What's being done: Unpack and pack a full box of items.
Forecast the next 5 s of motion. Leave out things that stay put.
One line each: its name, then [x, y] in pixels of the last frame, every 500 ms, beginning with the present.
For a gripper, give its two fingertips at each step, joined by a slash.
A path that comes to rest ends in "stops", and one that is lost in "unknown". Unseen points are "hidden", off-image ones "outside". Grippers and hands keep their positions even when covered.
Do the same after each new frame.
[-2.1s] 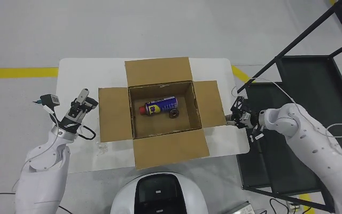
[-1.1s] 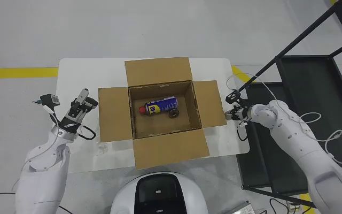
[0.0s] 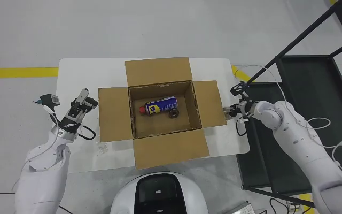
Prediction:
robot's right gripper: [222, 110]/[242, 97] [216, 101]/[242, 82] [180, 127]/[186, 94] [171, 128]/[173, 95] [172, 125]/[169, 93] [166, 124]/[159, 96] [165, 125]/[159, 96] [162, 123]/[157, 96] [161, 121]/[158, 96] [161, 121]/[158, 98] [159, 113]/[158, 102]

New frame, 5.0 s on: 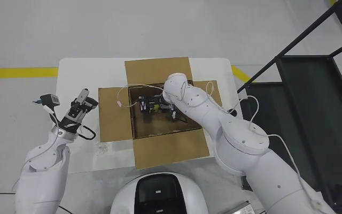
blue spray can with red cap: [159, 105] [156, 104] [155, 102] [156, 99] [157, 97] [158, 95] [169, 93] [184, 91] [200, 93] [227, 95] [236, 100]
robot's right gripper: [159, 113]/[158, 102] [157, 109]/[155, 97] [157, 110]/[154, 98] [155, 109]/[154, 95] [156, 109]/[154, 96] [159, 108]/[158, 94] [168, 99]/[172, 83] [177, 101]/[184, 86] [183, 101]/[191, 86] [224, 103]/[235, 92] [223, 103]/[234, 92]

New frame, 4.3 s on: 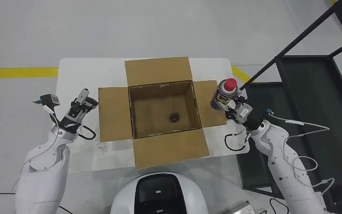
blue spray can with red cap: [224, 94] [232, 97] [243, 106] [246, 114] [245, 121] [243, 121] [239, 116] [237, 120] [238, 125] [238, 123] [238, 119]
robot's right gripper: [215, 102]/[225, 89] [224, 103]/[235, 93] [230, 108]/[241, 98] [245, 123]/[256, 117] [238, 122]/[248, 118] [236, 121]/[246, 118] [232, 116]/[242, 113] [230, 120]/[240, 117] [225, 129]/[246, 121] [222, 123]/[242, 116] [226, 118]/[246, 112]

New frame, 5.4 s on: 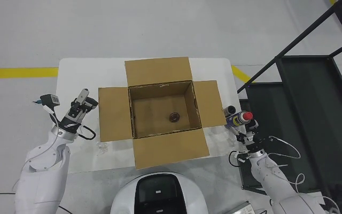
robot's right gripper: [229, 127]/[250, 118] [237, 122]/[261, 105] [203, 127]/[218, 95] [194, 125]/[206, 94] [194, 125]/[205, 94] [167, 123]/[171, 91] stops

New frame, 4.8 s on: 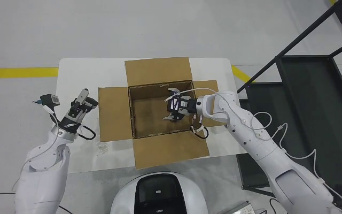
round metal disc: [174, 117] [174, 117] [174, 117] [174, 117] [174, 117] [174, 117] [173, 116] [166, 110] [161, 109] stops
robot's right gripper: [164, 122]/[169, 90] [173, 127]/[176, 98] [173, 123]/[178, 96] [173, 125]/[175, 97] [173, 127]/[172, 102] [173, 125]/[172, 110] [173, 117]/[173, 116] [166, 109]/[166, 109] [161, 109]/[161, 109] stops

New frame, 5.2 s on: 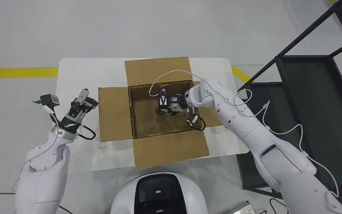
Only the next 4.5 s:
round metal disc: [160, 111] [170, 105] [195, 112] [207, 115] [212, 122] [220, 134] [223, 142] [220, 144] [218, 145] [217, 144]
robot's right gripper: [160, 111]/[160, 110] [171, 105]/[171, 105] [205, 114]/[205, 114] [205, 115]/[205, 114] [226, 123]/[226, 123] [224, 140]/[224, 140] [223, 140]/[224, 140] [220, 143]/[220, 143] [218, 144]/[218, 144] [216, 142]/[217, 141]

